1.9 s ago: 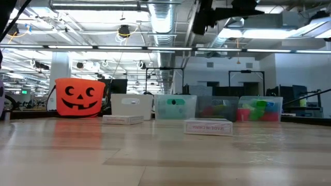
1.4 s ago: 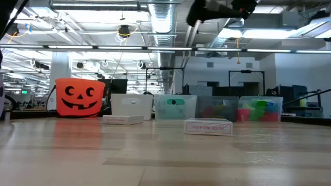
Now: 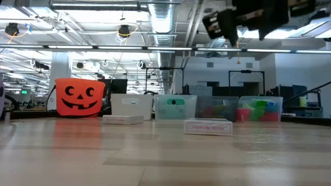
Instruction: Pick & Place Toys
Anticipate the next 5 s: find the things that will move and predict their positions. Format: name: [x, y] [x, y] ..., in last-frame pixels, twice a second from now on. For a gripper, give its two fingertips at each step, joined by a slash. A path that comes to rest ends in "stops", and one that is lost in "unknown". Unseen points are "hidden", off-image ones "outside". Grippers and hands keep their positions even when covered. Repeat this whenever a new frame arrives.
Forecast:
pink and white card box: [208, 127] [208, 127] [208, 127] [208, 127] [207, 126] [198, 119] [190, 111] [185, 82] [180, 48] [181, 26] [158, 48]
robot's right gripper: [253, 39]/[229, 45] [246, 68]/[203, 74] [229, 95]/[183, 89] [220, 111]/[175, 102] [229, 115]/[183, 106] [228, 132]/[182, 121] [198, 115]/[167, 107] [194, 105]/[185, 105] [192, 67]/[190, 68] [185, 24]/[186, 26] [162, 45]/[163, 47]

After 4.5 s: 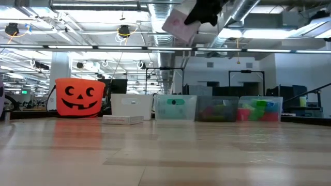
pink and white card box: [181, 26] [158, 48] [134, 70] [130, 99] hidden hidden hidden hidden hidden hidden hidden
robot's left gripper: outside outside outside outside outside outside [117, 41]/[131, 25] outside outside outside outside
robot's right gripper: [185, 24]/[186, 26] [162, 45]/[163, 47] [137, 65]/[138, 67] [132, 74]/[137, 80] [127, 63]/[135, 73] [145, 15]/[152, 23] outside outside outside outside outside

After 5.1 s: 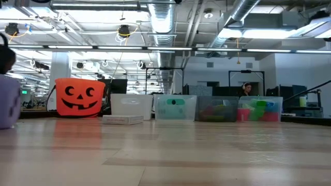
large purple foam die: [3, 101] [45, 103] [93, 104] [118, 105] [127, 105] stops
robot's left gripper: outside [14, 109]/[14, 109] [77, 101]/[77, 101] [99, 110]/[99, 110] [111, 78]/[111, 78] [130, 11]/[130, 7] outside [135, 13]/[135, 8] [132, 31]/[132, 26] [129, 32]/[129, 26] [121, 47]/[121, 42]
robot's right gripper: outside outside outside [157, 3]/[157, 13] outside outside/[225, 6] [240, 5]/[232, 22] [223, 47]/[215, 67] [187, 69]/[185, 82] [149, 87]/[153, 94] [146, 103]/[153, 105]

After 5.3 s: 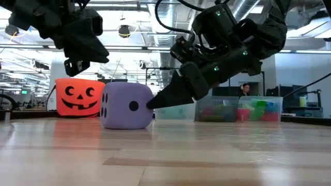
large purple foam die: [127, 105] [127, 105] [128, 106] [133, 106] [132, 105] [127, 103] [123, 105] [111, 105] [110, 105] [119, 105] [124, 99]
robot's left gripper: [109, 61]/[109, 56] [92, 88]/[92, 87] [105, 106]/[105, 106] [111, 105]/[111, 105] [111, 105]/[111, 105] [114, 105]/[114, 105] [116, 105]/[116, 105] [114, 106]/[114, 106] [82, 122]/[82, 122] [98, 103]/[98, 103] [100, 95]/[100, 95]
robot's right gripper: [146, 105]/[153, 105] [147, 106]/[153, 105] [148, 107]/[150, 104] [149, 110]/[152, 104] [156, 120]/[158, 112] [147, 108]/[150, 102] [136, 97]/[140, 97] [124, 76]/[135, 93] [124, 81]/[136, 94] [134, 94]/[148, 108] [136, 73]/[153, 92]

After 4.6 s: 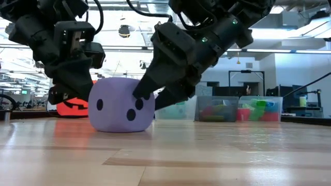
large purple foam die: [122, 105] [125, 98] [149, 102] [156, 105] [153, 105] [149, 105] [145, 105] stops
robot's left gripper: [97, 103]/[97, 103] [100, 93]/[100, 93] [110, 84]/[110, 84] [120, 73]/[120, 73] [124, 64]/[124, 64] [125, 62]/[125, 62] [129, 60]/[129, 60] [131, 60]/[131, 60] [135, 55]/[135, 55] [130, 67]/[130, 67] [137, 83]/[137, 83]
robot's right gripper: [134, 95]/[149, 109] [138, 64]/[155, 85] [144, 59]/[161, 81] [147, 59]/[165, 82] [135, 31]/[148, 66] [181, 61]/[184, 77] [200, 53]/[204, 62] [190, 43]/[194, 66] [172, 63]/[181, 85] [168, 92]/[179, 104] [165, 94]/[176, 105]

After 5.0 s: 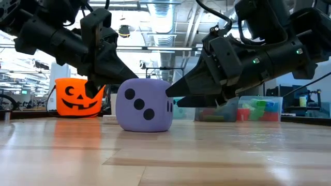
robot's left gripper: [137, 83]/[137, 83] [138, 84]/[138, 84] [139, 83]/[139, 83] [139, 83]/[139, 83] [140, 83]/[140, 83] [140, 84]/[140, 84] [139, 82]/[139, 82] [133, 77]/[133, 77] [132, 77]/[132, 77] [133, 76]/[133, 76] [134, 73]/[134, 73]
robot's right gripper: [165, 94]/[176, 105] [160, 85]/[169, 98] [147, 77]/[159, 90] [142, 82]/[157, 95] [147, 95]/[163, 108] [146, 101]/[163, 109] [160, 120]/[175, 120] [166, 126]/[180, 123] [189, 139]/[192, 132] [192, 111]/[189, 115] [162, 89]/[167, 101]

